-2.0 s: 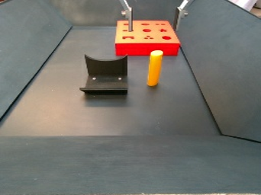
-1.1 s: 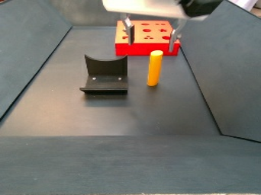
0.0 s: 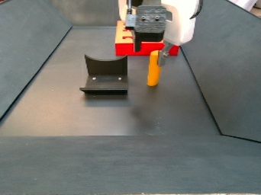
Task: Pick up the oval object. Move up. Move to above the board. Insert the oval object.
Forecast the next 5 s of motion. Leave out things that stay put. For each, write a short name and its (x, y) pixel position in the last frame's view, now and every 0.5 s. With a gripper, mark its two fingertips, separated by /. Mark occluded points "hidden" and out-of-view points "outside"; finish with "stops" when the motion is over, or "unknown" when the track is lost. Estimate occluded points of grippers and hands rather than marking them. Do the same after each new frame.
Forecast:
yellow oval peg: (155, 68) (155, 68) (154, 68) (155, 68) (156, 62) (158, 49) (160, 35) (162, 18) (156, 5) hidden hidden
gripper: (138, 52)/(159, 64) (141, 53)/(163, 65) (149, 56)/(158, 62) (151, 57)/(161, 62) (149, 56)/(159, 61) (151, 39)/(162, 44) (154, 20)/(166, 25) outside outside outside outside

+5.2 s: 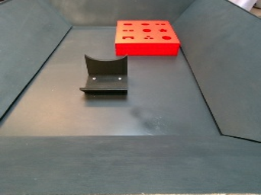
yellow oval peg: hidden hidden (142, 4) (142, 11) (146, 14) (147, 15) (146, 15) (146, 15) (147, 17) (148, 20) (147, 27)
gripper: outside outside outside (137, 0)/outside (142, 4)/(151, 3) (142, 6)/(151, 5) (141, 6)/(151, 5) (141, 7)/(151, 6) (142, 8)/(152, 7) (142, 12)/(152, 11) (142, 22)/(151, 21)

